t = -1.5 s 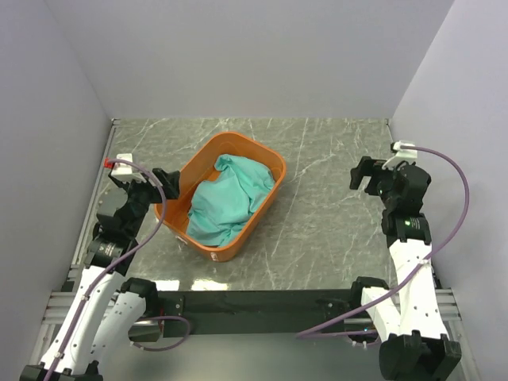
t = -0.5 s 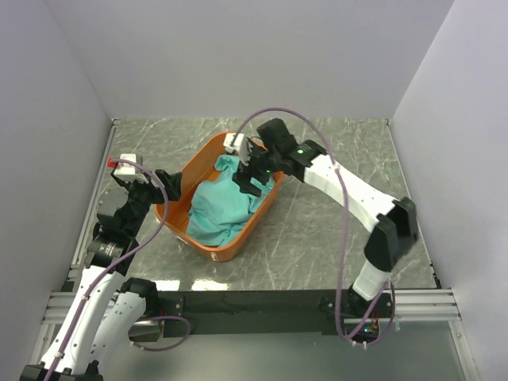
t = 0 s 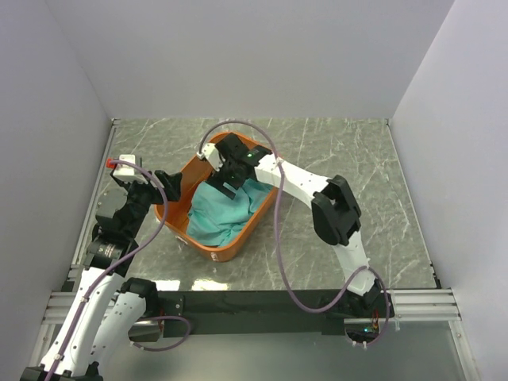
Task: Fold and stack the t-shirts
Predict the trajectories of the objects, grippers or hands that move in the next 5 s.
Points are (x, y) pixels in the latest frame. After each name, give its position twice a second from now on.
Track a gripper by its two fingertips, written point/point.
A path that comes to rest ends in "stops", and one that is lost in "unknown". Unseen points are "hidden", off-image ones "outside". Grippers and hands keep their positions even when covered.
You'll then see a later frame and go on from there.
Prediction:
teal t-shirt: (228, 200) (268, 160) (307, 120) (321, 150) (317, 173) (316, 188) (314, 202) stops
orange plastic basket: (221, 196) (221, 196) (221, 196) (221, 196) (221, 196) (221, 196) (221, 196) (197, 184) (167, 168) (136, 153) (128, 150)
robot's left gripper: (151, 172)/(180, 172) (152, 172)/(180, 173) (151, 172)/(180, 172) (154, 172)/(182, 173) (157, 172)/(185, 175) (196, 172)/(217, 181) (262, 190)/(284, 204) (261, 203)/(262, 204) (198, 159)/(201, 159) (167, 135)/(169, 135) (154, 119)/(175, 119)
robot's right gripper: (227, 194)/(237, 175) (232, 180)/(232, 180) (329, 71)/(329, 71) (349, 122)/(349, 122) (340, 133)/(340, 133) (335, 182)/(360, 173) (325, 195)/(344, 183) stops

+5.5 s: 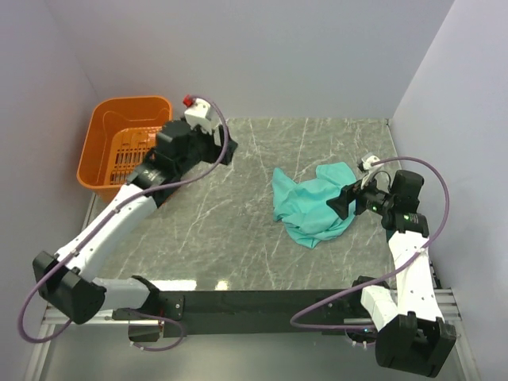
teal t-shirt: (314, 204) (314, 204) (314, 204) (312, 206) (295, 203) (287, 202) (282, 202) (291, 174) (290, 175) (304, 173) (295, 162)
robot's left gripper: (214, 138)/(237, 144) (267, 189)/(284, 195) (288, 190)/(302, 195) (285, 192)/(285, 192) (258, 170)/(258, 170) (249, 178)/(249, 178) (242, 178)/(242, 178) (195, 128)/(195, 128) (176, 120)/(176, 120) (213, 124)/(213, 124) (212, 154)/(212, 154)
robot's right gripper: (327, 200)/(345, 188) (332, 199)/(351, 189) (333, 198)/(351, 189) (338, 196)/(355, 190) (336, 196)/(353, 192) (310, 185)/(324, 180) (311, 186)/(311, 186) (364, 126)/(364, 126) (364, 142)/(364, 142) (369, 127)/(369, 127) (341, 187)/(341, 187)

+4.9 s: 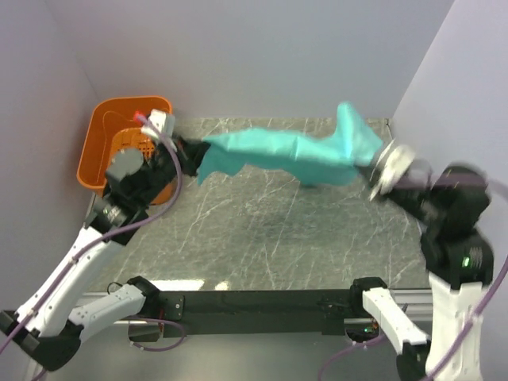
teal t-shirt: (295, 152) (290, 224) (288, 225) (288, 225) (288, 225) (289, 220) (292, 191) (314, 142) (301, 174) (282, 194) (274, 198)
robot's left gripper: (211, 142)/(211, 142) (208, 221)/(227, 224) (216, 210)/(236, 215) (220, 226)/(239, 233) (228, 227)/(242, 233) (236, 238)/(236, 238) (253, 174)/(253, 174) (283, 63)/(283, 63) (247, 126)/(247, 126) (212, 157)/(225, 158) (217, 160)/(235, 161)
robot's right gripper: (351, 160)/(351, 160) (327, 251)/(330, 235) (312, 226)/(321, 215) (308, 216)/(316, 206) (306, 222)/(313, 213) (311, 220)/(311, 220) (332, 159)/(332, 159) (415, 68)/(415, 68) (280, 212)/(280, 212) (239, 249)/(238, 231) (310, 204)/(325, 192)

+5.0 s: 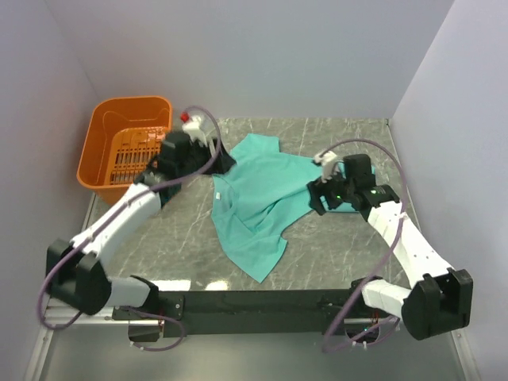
teal t-shirt: (274, 198) (274, 198) (274, 198) (274, 198) (274, 198) (275, 198) (277, 199) (280, 201) (285, 208) (287, 216) (287, 218)
robot's left gripper: (217, 160)/(235, 161) (219, 240)/(236, 240) (219, 242)/(236, 241) (217, 245)/(234, 243) (215, 244)/(233, 242) (212, 243)/(230, 240) (214, 249)/(228, 246) (230, 251)/(230, 251) (223, 242)/(223, 242) (212, 247)/(219, 246) (212, 197)/(235, 194)
robot's right gripper: (310, 204)/(325, 192) (346, 186)/(361, 184) (347, 176)/(359, 177) (348, 183)/(358, 184) (353, 183)/(353, 183) (357, 181)/(357, 181) (359, 223)/(359, 223) (363, 229)/(363, 229) (373, 245)/(373, 245) (372, 261)/(380, 254) (351, 219)/(370, 209)

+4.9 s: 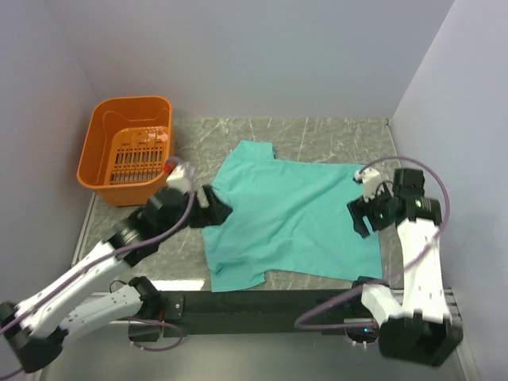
robot's left gripper: (209, 210)/(231, 208) (227, 138)/(245, 136) (231, 144)/(246, 141) (240, 150)/(245, 149) (246, 165)/(246, 165) (262, 193)/(266, 203) (243, 173)/(257, 180) (249, 195)/(260, 196) (250, 203)/(260, 203) (253, 201)/(262, 200) (256, 199)/(261, 199)
robot's right gripper: (355, 228)/(374, 217) (347, 177)/(365, 176) (354, 166)/(369, 168) (350, 170)/(365, 172) (348, 178)/(363, 180) (348, 180)/(363, 180) stops

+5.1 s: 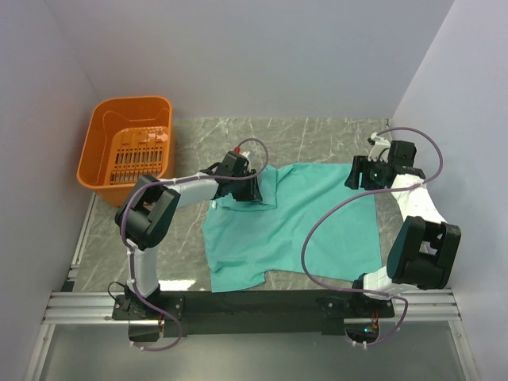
teal t-shirt: (291, 224) (291, 224) (291, 224) (291, 224) (291, 224) (291, 224) (291, 223) (291, 220) (281, 182) (272, 159) (288, 204)
robot's left gripper: (255, 200)/(262, 199) (252, 195)/(262, 195) (257, 197)/(260, 197) (258, 182)/(258, 182) (253, 183)/(253, 183) (253, 183)/(253, 183) (253, 181)/(253, 181) (244, 169)/(244, 169) (216, 116)/(216, 116) (96, 62)/(96, 62) (124, 74)/(124, 74)
robot's right gripper: (346, 183)/(361, 184) (346, 183)/(361, 184) (346, 183)/(361, 184) (349, 181)/(365, 181) (366, 164)/(379, 167) (365, 164)/(375, 168) (366, 166)/(366, 166) (364, 170)/(364, 170) (390, 125)/(390, 125) (458, 100)/(458, 100) (458, 111)/(458, 111)

